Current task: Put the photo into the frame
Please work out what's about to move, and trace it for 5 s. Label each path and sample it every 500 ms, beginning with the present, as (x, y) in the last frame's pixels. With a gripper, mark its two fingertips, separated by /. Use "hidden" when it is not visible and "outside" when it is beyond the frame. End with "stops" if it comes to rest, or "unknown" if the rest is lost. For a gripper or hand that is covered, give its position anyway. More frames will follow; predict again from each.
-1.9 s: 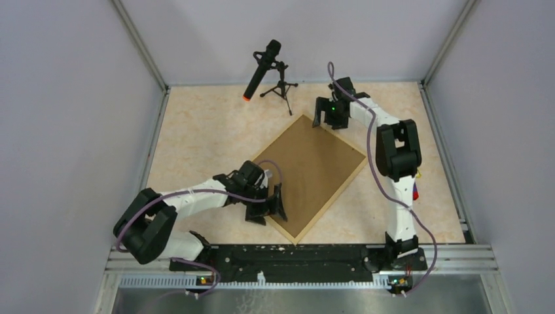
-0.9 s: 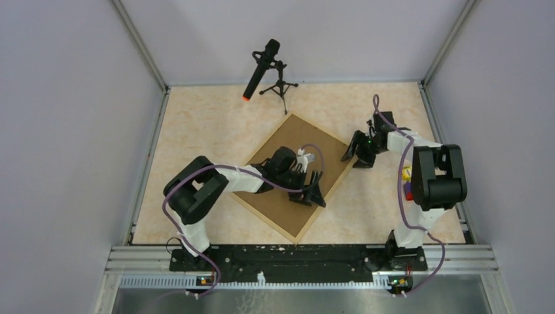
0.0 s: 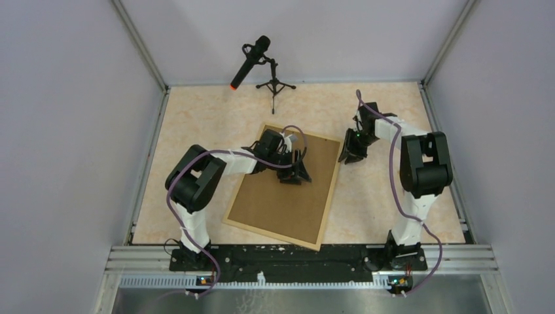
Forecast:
robot's right gripper: (339, 161)/(344, 163) (336, 165)/(341, 167) (334, 165)/(339, 167) (332, 163)/(337, 164) (336, 165)/(341, 166) (335, 164)/(339, 165) (333, 165)/(337, 165) (331, 166)/(336, 168) (327, 173)/(335, 175) (327, 194)/(333, 195) (326, 194)/(331, 195)

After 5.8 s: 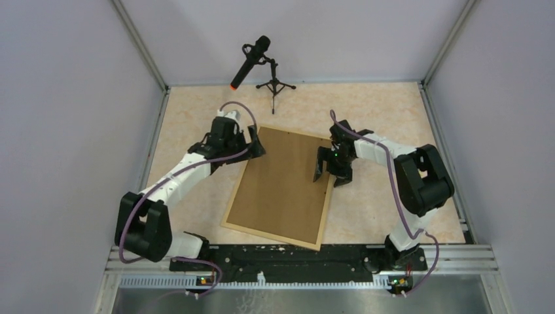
robot's left gripper: (245, 158)/(265, 152) (243, 192)/(265, 189) (257, 191)/(279, 189) (294, 191)/(311, 188) (291, 190)/(306, 184) (291, 190)/(306, 184) (291, 190)/(305, 184) (291, 190)/(305, 184) (277, 186)/(295, 182) (248, 207)/(261, 202) (254, 206)/(257, 205)
robot's right gripper: (315, 180)/(334, 185) (310, 163)/(330, 166) (329, 159)/(344, 160) (349, 179)/(357, 179) (346, 186)/(353, 186) (349, 185)/(356, 184) (348, 183)/(355, 182) (344, 187)/(350, 187) (345, 184)/(355, 183) stops

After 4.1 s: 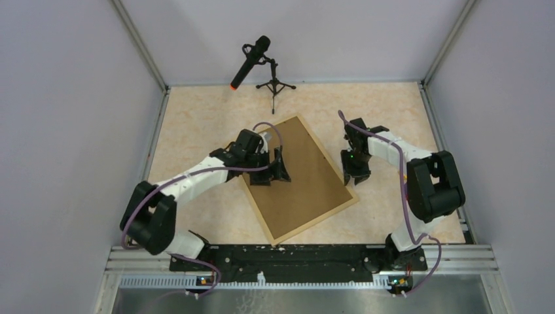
robot's left gripper: (271, 184)/(290, 179) (249, 207)/(260, 203) (254, 206)/(257, 205) stops

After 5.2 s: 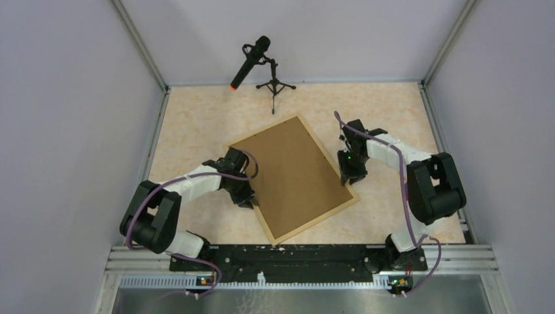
wooden picture frame: (290, 176) (289, 175) (288, 174) (288, 174) (288, 174) (288, 174) (275, 176) (268, 181) (270, 182) (274, 181) (280, 181)
robot's left gripper: (255, 207)/(257, 205) (250, 202)/(253, 201) (248, 200)/(251, 199) (248, 200)/(251, 199) (248, 200)/(251, 199) (250, 201)/(252, 200) (257, 216)/(261, 214) (270, 201)/(289, 200) (189, 172)/(209, 160) (211, 178)/(219, 172) (220, 179)/(224, 177)
robot's right gripper: (342, 184)/(349, 183) (344, 183)/(348, 182) (343, 186)/(346, 185) (343, 186)/(347, 185) (342, 187)/(346, 186) (328, 186)/(343, 187) (300, 151)/(315, 151) (297, 147)/(314, 147) (313, 180)/(329, 184) (319, 175)/(332, 179) (336, 170)/(345, 172)

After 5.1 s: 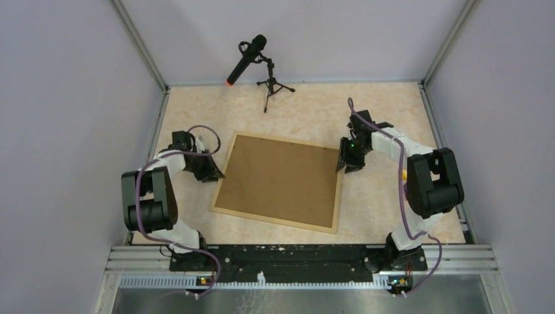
robot's right gripper: (337, 170)/(345, 172) (340, 171)/(345, 172) (340, 170)/(345, 171) (341, 169)/(345, 170) (342, 165)/(347, 167) (340, 167)/(345, 169) (339, 169)/(344, 170) (337, 168)/(347, 165) (328, 167)/(340, 163) (338, 198)/(344, 198) (338, 203)/(342, 204)

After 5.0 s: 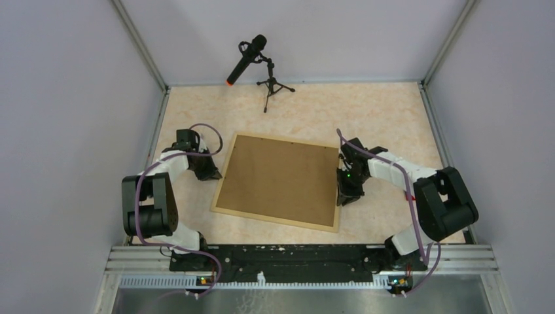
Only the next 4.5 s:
wooden picture frame: (281, 181) (281, 181) (281, 181) (281, 181) (282, 179) (285, 174) (288, 171) (286, 175) (290, 176) (295, 178)
robot's left gripper: (221, 177)/(221, 177) (220, 177)/(220, 177) (220, 177)/(220, 177) (220, 177)/(220, 177) (219, 177)/(219, 177) (220, 178)/(220, 178) (250, 205)/(266, 198) (230, 162)/(246, 155) (244, 183)/(248, 181) (246, 186)/(248, 185)
robot's right gripper: (338, 203)/(342, 204) (336, 204)/(340, 205) (337, 205)/(340, 206) (336, 206)/(340, 205) (317, 198)/(339, 196) (317, 175)/(338, 178) (300, 124)/(320, 124) (336, 152)/(353, 157) (332, 164)/(343, 168) (345, 149)/(351, 151)

